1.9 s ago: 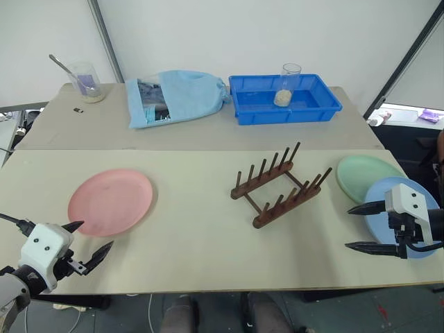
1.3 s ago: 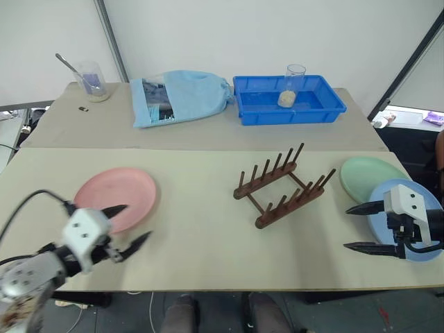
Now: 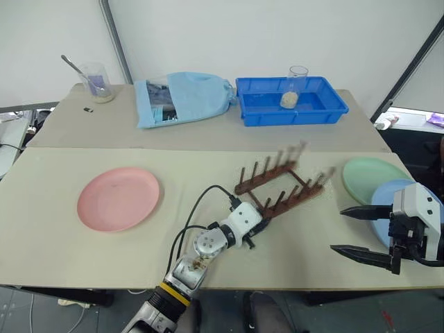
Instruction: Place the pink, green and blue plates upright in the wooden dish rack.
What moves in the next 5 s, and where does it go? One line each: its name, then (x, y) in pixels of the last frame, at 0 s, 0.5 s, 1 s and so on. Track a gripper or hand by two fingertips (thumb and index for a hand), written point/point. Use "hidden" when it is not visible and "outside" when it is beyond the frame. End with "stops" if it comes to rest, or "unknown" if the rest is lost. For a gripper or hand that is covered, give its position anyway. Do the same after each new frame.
wooden dish rack: (284, 185) (289, 193) (298, 195) (297, 194) (295, 190) (293, 180) (292, 174) stops
left gripper: (262, 212)/(271, 219) (258, 211)/(263, 222) (264, 202)/(267, 225) (264, 226)/(266, 235) (262, 220)/(264, 223) (260, 202)/(263, 205) (259, 197)/(262, 200) (252, 199)/(255, 202) (176, 210)/(182, 204) (99, 220)/(107, 207) (75, 222)/(83, 209)
right gripper: (339, 212)/(330, 246) (338, 225)/(325, 257) (331, 236)/(316, 266) (326, 235)/(319, 248) (316, 222)/(313, 226) (308, 207)/(306, 209) (307, 199)/(305, 201) (304, 203)/(301, 206) (276, 190)/(274, 207) (246, 173)/(246, 203) (244, 171)/(243, 200)

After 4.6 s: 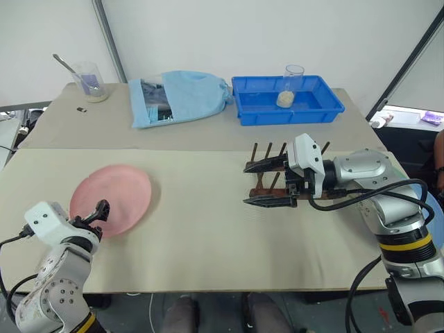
pink plate: (110, 200) (112, 202) (118, 196) (141, 168) (164, 140) (170, 133) (192, 110) (242, 57) (329, 104) (350, 128) (347, 132)
left gripper: (97, 221)/(104, 210) (77, 223)/(85, 211) (91, 219)/(97, 212) (111, 185)/(116, 182) (131, 151)/(135, 153) (140, 150)/(143, 144) (149, 146)/(156, 150) (177, 142)/(194, 173) (238, 159)/(243, 201) (255, 165)/(257, 209) (258, 165)/(259, 210)
right gripper: (243, 171)/(243, 201) (243, 170)/(243, 200) (235, 167)/(234, 197) (212, 159)/(212, 185) (189, 150)/(190, 173) (186, 159)/(185, 168) (206, 145)/(201, 148) (251, 96)/(241, 101) (338, 117)/(333, 119) (361, 131)/(358, 133) (358, 131)/(354, 133)
human hand: outside outside outside outside outside (434, 185)/(441, 196) (428, 180)/(436, 192) (423, 176)/(432, 186) outside outside outside

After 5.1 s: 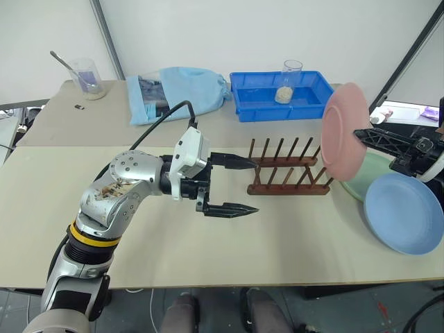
pink plate: (345, 132) (338, 135) (337, 147) (336, 150) (331, 149) (327, 148) (328, 147) (325, 148) (324, 143) (328, 148) (329, 148)
green plate: (373, 179) (373, 179) (374, 179) (376, 180) (372, 178) (368, 176) (368, 174) (365, 169) (355, 134) (394, 56) (322, 52)
blue plate: (404, 214) (404, 214) (404, 214) (406, 214) (402, 212) (398, 210) (400, 213) (402, 222) (398, 223) stops
left gripper: (258, 165)/(259, 210) (255, 164)/(257, 208) (259, 164)/(260, 208) (259, 165)/(261, 208) (251, 175)/(255, 218) (254, 179)/(259, 222) (256, 174)/(261, 218) (257, 172)/(262, 216) (257, 171)/(262, 214) (253, 167)/(261, 210) (223, 165)/(232, 203)
right gripper: (357, 130)/(353, 133) (352, 134)/(348, 136) (354, 131)/(350, 132) (379, 121)/(369, 126) (392, 166)/(370, 185) (354, 172)/(337, 195) (344, 177)/(333, 192) (340, 179)/(337, 183) (349, 148)/(346, 151) (373, 82)/(368, 85) (331, 50)/(327, 53)
human hand: outside outside outside (404, 165)/(415, 180) (400, 163)/(410, 177) (394, 159)/(404, 173) (395, 159)/(405, 173) (392, 157)/(402, 173) outside (398, 161)/(411, 181) (399, 162)/(412, 182)

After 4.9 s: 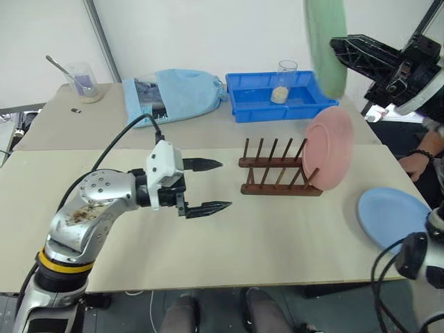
pink plate: (328, 148) (330, 149) (328, 148) (332, 148) (348, 152) (349, 152) (349, 152) (356, 154) (351, 153) (345, 150) (354, 153)
green plate: (326, 40) (304, 99) (298, 129) (297, 135) (299, 147) (299, 147) (300, 148) (305, 149) (301, 148) (296, 146) (303, 148)
blue plate: (399, 224) (402, 226) (400, 225) (400, 225) (402, 226) (402, 226) (403, 226) (408, 231) (412, 210) (442, 90) (321, 35)
left gripper: (223, 164)/(232, 203) (221, 168)/(230, 207) (225, 167)/(234, 207) (227, 167)/(236, 206) (230, 169)/(238, 209) (238, 176)/(244, 218) (245, 183)/(249, 227) (247, 183)/(251, 227) (246, 182)/(251, 225) (223, 168)/(231, 206) (206, 162)/(216, 198)
right gripper: (334, 40)/(330, 43) (319, 89)/(315, 92) (309, 115)/(306, 118) (310, 109)/(304, 112) (323, 110)/(309, 114) (353, 152)/(333, 163) (384, 194)/(356, 211) (368, 212)/(354, 221) (371, 208)/(366, 212) (408, 137)/(404, 141) (319, 36)/(314, 39)
human hand: (399, 162)/(412, 182) outside outside outside outside outside (402, 164)/(414, 182) (407, 166)/(419, 186) (402, 164)/(415, 183) (398, 160)/(411, 179) (405, 162)/(417, 180)

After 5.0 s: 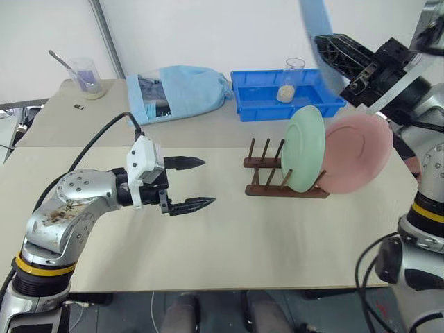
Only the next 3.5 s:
blue plate: (321, 35) (287, 85) (268, 108) (267, 123) (266, 138) (267, 148) stops
left gripper: (206, 162)/(216, 198) (203, 164)/(213, 200) (207, 165)/(216, 203) (206, 162)/(216, 200) (206, 160)/(216, 197) (206, 159)/(217, 196) (209, 165)/(219, 202) (210, 169)/(220, 207)
right gripper: (319, 36)/(314, 39) (300, 63)/(296, 66) (280, 83)/(276, 85) (282, 87)/(275, 89) (285, 90)/(275, 92) (298, 92)/(288, 94) (344, 121)/(338, 125) (379, 143)/(377, 149)

